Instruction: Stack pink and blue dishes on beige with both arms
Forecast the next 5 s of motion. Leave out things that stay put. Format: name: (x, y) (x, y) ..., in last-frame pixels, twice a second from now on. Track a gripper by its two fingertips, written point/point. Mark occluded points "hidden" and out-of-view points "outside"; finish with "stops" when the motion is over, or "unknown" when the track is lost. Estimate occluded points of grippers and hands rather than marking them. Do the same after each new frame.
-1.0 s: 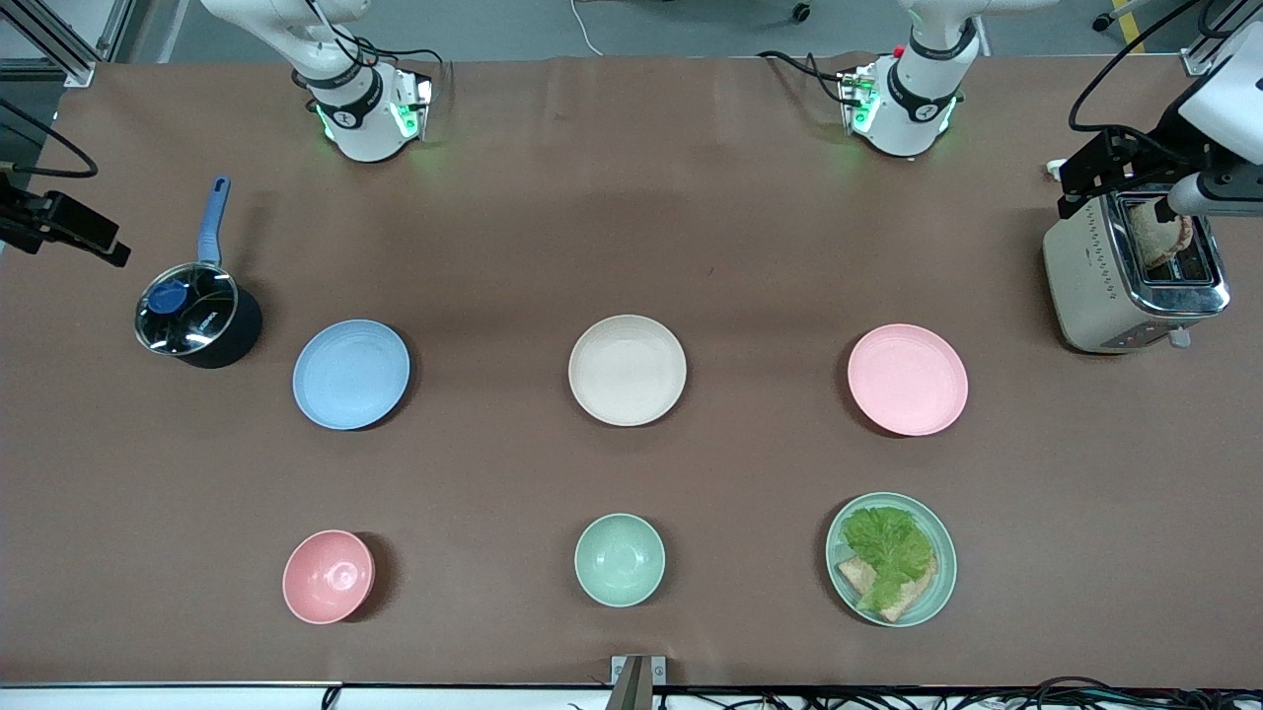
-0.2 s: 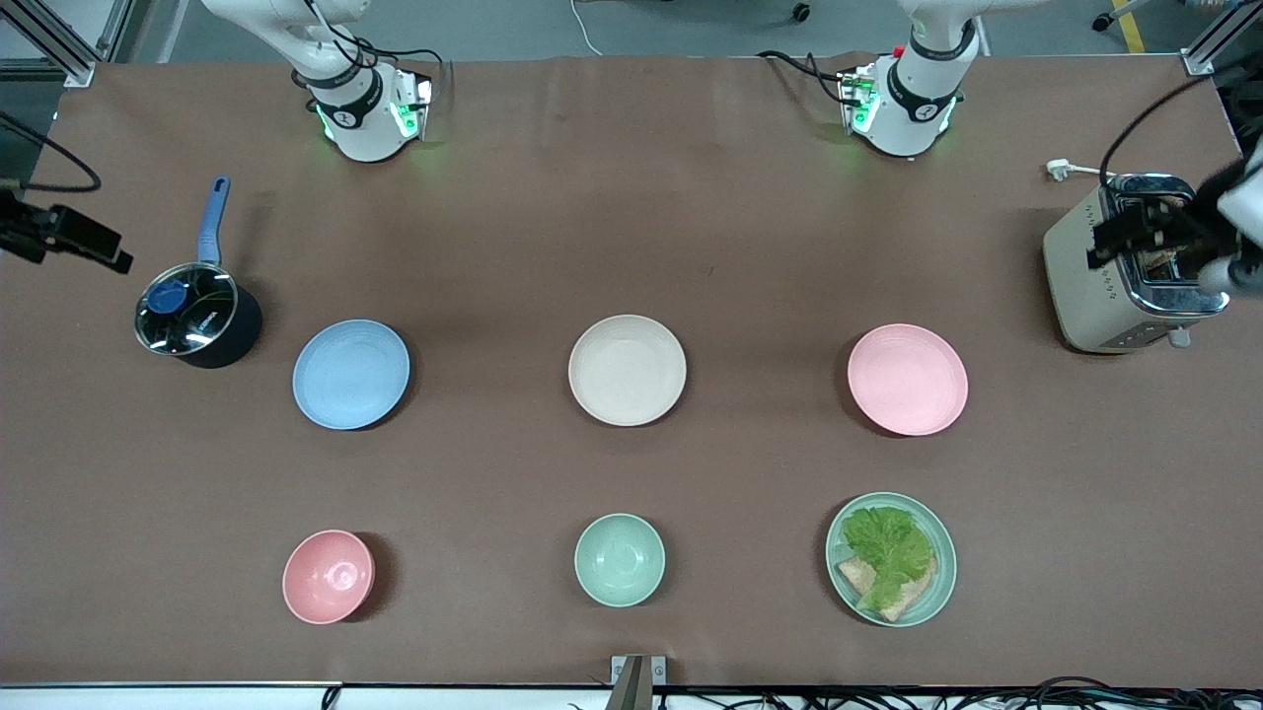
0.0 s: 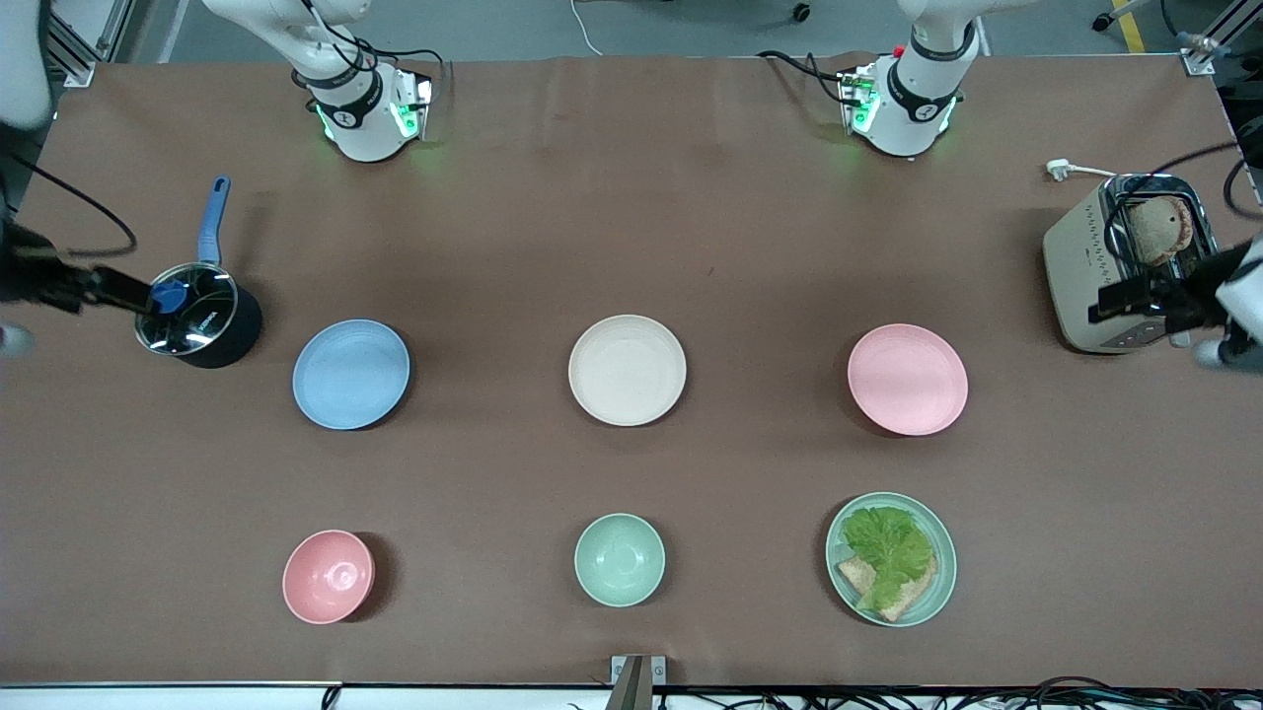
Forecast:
blue plate: (351, 375) (351, 375) (351, 375) (351, 375) (348, 376) (328, 381) (341, 383) (424, 380) (513, 369) (586, 365) (635, 364)
pink plate: (908, 379) (908, 379) (908, 379) (907, 380) (890, 383) (799, 376) (718, 370) (657, 368) (634, 368) hidden hidden
robot's left gripper: (1092, 316)/(1162, 326) (1038, 376)/(1086, 396) (981, 393)/(1014, 412) (955, 400)/(972, 410) (954, 410)/(956, 411) (891, 406)/(893, 407) (757, 369)/(760, 369) (694, 362)/(697, 363) (685, 385)/(709, 387) (814, 394)/(882, 394) (939, 376)/(1021, 370)
robot's right gripper: (84, 307)/(156, 311) (199, 380)/(251, 378) (265, 389)/(305, 382) (288, 382)/(319, 375) (300, 379)/(314, 376) (298, 378)/(299, 378) (243, 376)/(245, 376) (346, 373)/(348, 373) (448, 347)/(450, 348) (542, 338)/(544, 338) (586, 347)/(588, 348)

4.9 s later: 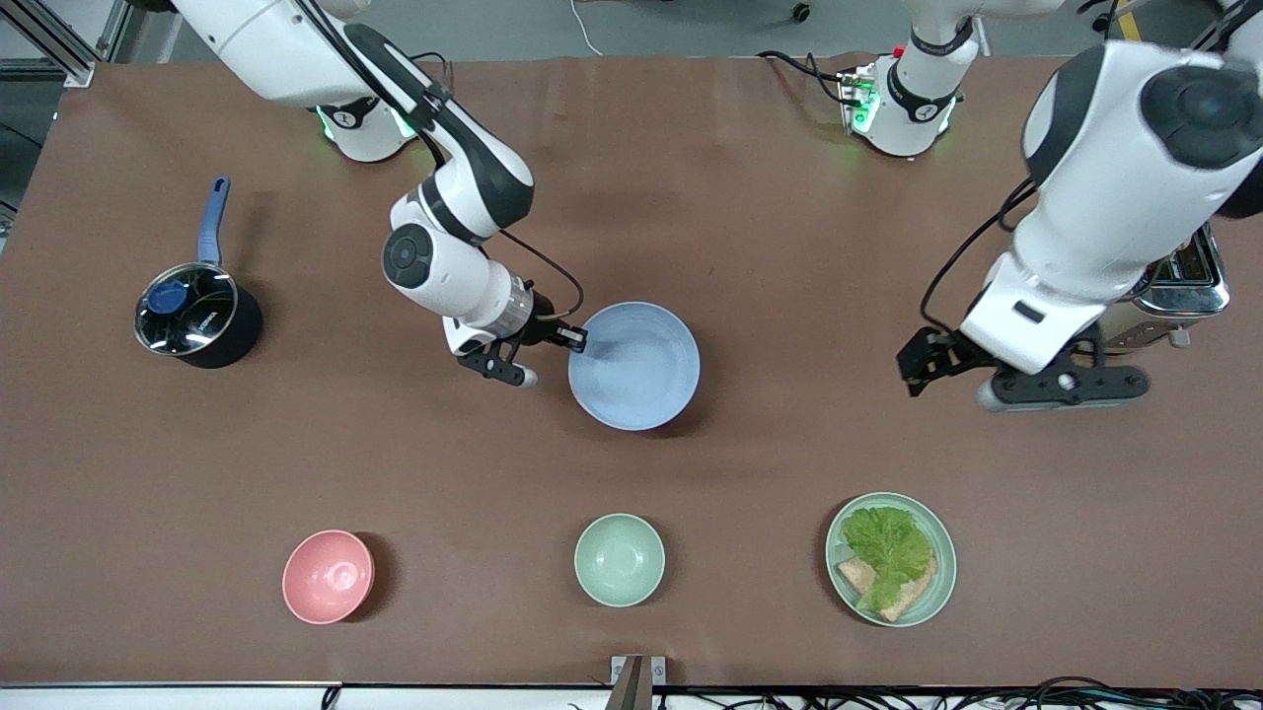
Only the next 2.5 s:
robot's left gripper: (914, 390)/(992, 386) (1019, 330)/(1110, 325) (1066, 291)/(1162, 293) (1062, 227)/(1151, 227) (1068, 211)/(1154, 211) (1051, 211)/(1137, 213)
robot's right gripper: (579, 345)/(581, 346) (587, 342)/(590, 343) (577, 338)/(589, 342) (504, 353)/(550, 365) (257, 340)/(316, 363) (48, 269)/(123, 291)

